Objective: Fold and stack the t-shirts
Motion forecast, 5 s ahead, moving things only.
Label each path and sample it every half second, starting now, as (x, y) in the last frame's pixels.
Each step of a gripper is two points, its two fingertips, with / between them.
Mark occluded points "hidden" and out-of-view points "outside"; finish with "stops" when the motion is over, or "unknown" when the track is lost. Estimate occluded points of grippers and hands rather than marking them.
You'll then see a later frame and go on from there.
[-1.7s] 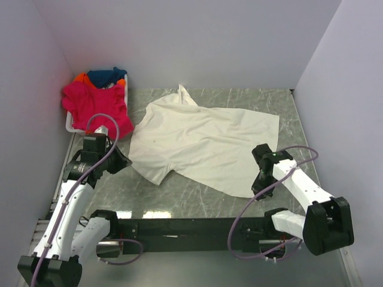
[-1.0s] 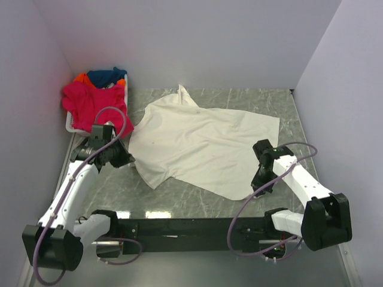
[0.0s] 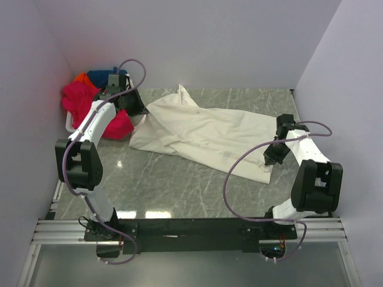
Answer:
robot's left gripper: (148, 112)/(148, 112) (152, 110)/(152, 110) (146, 108)/(160, 101) (145, 135)/(160, 128) (147, 137)/(161, 131) (146, 141)/(161, 136) (150, 142)/(167, 138) (162, 148)/(175, 146) (169, 145)/(175, 145) (175, 143)/(175, 143) (181, 134)/(181, 134)
robot's right gripper: (267, 165)/(267, 165) (268, 163)/(268, 163) (264, 149)/(274, 156) (259, 157)/(269, 165) (252, 165)/(262, 173) (256, 168)/(265, 175) (260, 168)/(269, 176) (261, 159)/(271, 167) stops

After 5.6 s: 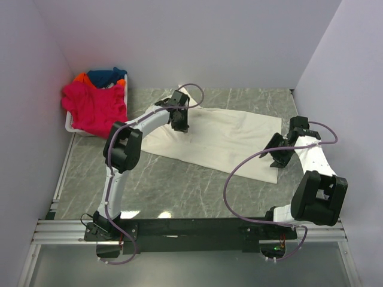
cream t-shirt: (209, 135) (209, 135) (209, 135) (207, 136) (205, 141) (203, 150) (202, 152) (202, 152) (202, 154) stops
robot's left gripper: (185, 131)/(187, 131) (179, 123)/(195, 120) (159, 134)/(175, 130) (151, 139)/(167, 135) (146, 154)/(162, 148) (145, 170)/(162, 162) (152, 149)/(169, 143) (151, 153)/(168, 148) (148, 159)/(165, 154) (145, 166)/(162, 160) (150, 135)/(168, 130)
robot's right gripper: (260, 157)/(270, 165) (257, 156)/(267, 164) (248, 154)/(258, 161) (245, 160)/(254, 166) (244, 165)/(254, 172) (247, 177)/(257, 184) (246, 153)/(256, 159) (239, 164)/(249, 169) (239, 165)/(249, 170) (239, 167)/(249, 173) (248, 144)/(258, 149)

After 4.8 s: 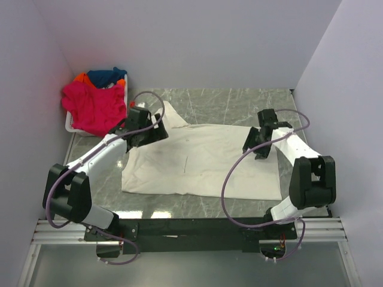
robot's left gripper: (150, 141)/(167, 135) (147, 132)/(164, 127) (143, 135)/(160, 128) (142, 136)/(160, 129) (145, 126)/(162, 119) (152, 108)/(167, 102) (154, 111)/(166, 106) (158, 105)/(168, 101) (162, 103)/(168, 100) (168, 102)/(168, 102) (168, 94)/(168, 94)
robot's right gripper: (244, 153)/(255, 158) (256, 134)/(267, 139) (270, 131)/(278, 135) (269, 129)/(276, 133) (271, 130)/(273, 131) (272, 130)/(272, 130) (272, 131)/(272, 131) (272, 130)/(272, 130) (271, 130)/(271, 130) stops

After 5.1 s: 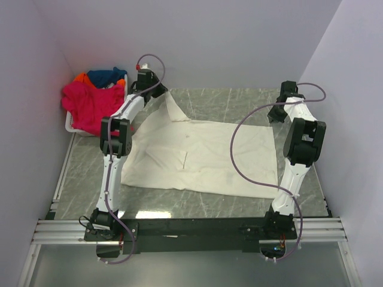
cream t-shirt: (199, 152) (196, 147) (196, 148) (196, 148) (196, 148) (196, 148) (196, 150) (196, 156) (196, 158) stops
robot's left gripper: (167, 90)/(167, 90) (163, 85)/(163, 85) (163, 92)/(163, 92) (163, 93)/(163, 93) (163, 93)/(163, 93) (160, 89)/(160, 89) (152, 103)/(152, 103) (144, 116)/(144, 116) (142, 127)/(142, 127) (140, 134)/(140, 134) (139, 139)/(139, 139)
robot's right gripper: (271, 122)/(271, 122) (272, 114)/(272, 114) (268, 120)/(272, 122) (267, 123)/(272, 126) (269, 125)/(270, 125) (268, 127)/(268, 127) (271, 124)/(271, 124) (270, 140)/(270, 140) (270, 151)/(270, 151) (265, 156)/(273, 160) (227, 152)/(236, 154)

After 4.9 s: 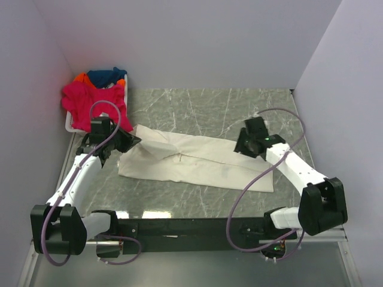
robot's left gripper: (140, 139)/(140, 139) (136, 142)/(136, 142) (134, 142)/(134, 142) (134, 142)/(134, 142) (134, 141)/(134, 141) (133, 144)/(133, 144) (134, 157)/(134, 157) (132, 167)/(137, 162) (132, 164)/(137, 158) (148, 158)/(155, 152) (151, 159)/(158, 153)
robot's right gripper: (235, 150)/(243, 153) (182, 154)/(190, 155) (154, 162)/(161, 161) (154, 157)/(161, 156) (160, 158)/(161, 158) (164, 158)/(164, 158) (169, 165)/(169, 165) (172, 167)/(172, 167) (176, 170)/(176, 170) (181, 164)/(191, 161) (213, 154)/(222, 155)

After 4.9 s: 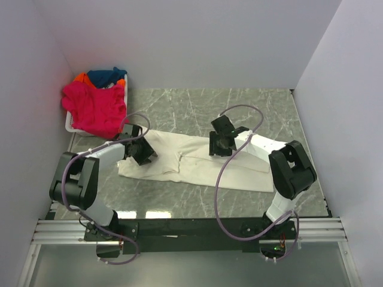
cream t-shirt: (194, 160) (199, 156) (206, 159) (206, 159) (206, 159) (204, 159) (199, 160) (196, 159) (193, 158) (190, 154) (190, 154)
robot's left gripper: (150, 161)/(157, 155) (157, 145)/(165, 141) (166, 131)/(176, 127) (163, 126)/(176, 120) (162, 140)/(174, 133) (168, 125)/(181, 121) (171, 119)/(184, 115) (171, 129)/(184, 123) (174, 129)/(186, 122) (175, 119)/(187, 113) (172, 107)/(186, 102)
robot's right gripper: (211, 155)/(221, 155) (216, 157)/(225, 158) (214, 167)/(223, 168) (220, 173)/(229, 173) (220, 174)/(228, 174) (205, 179)/(213, 180) (196, 178)/(204, 178) (205, 190)/(213, 190) (196, 191)/(203, 191) (190, 186)/(198, 186) (209, 198)/(219, 198)

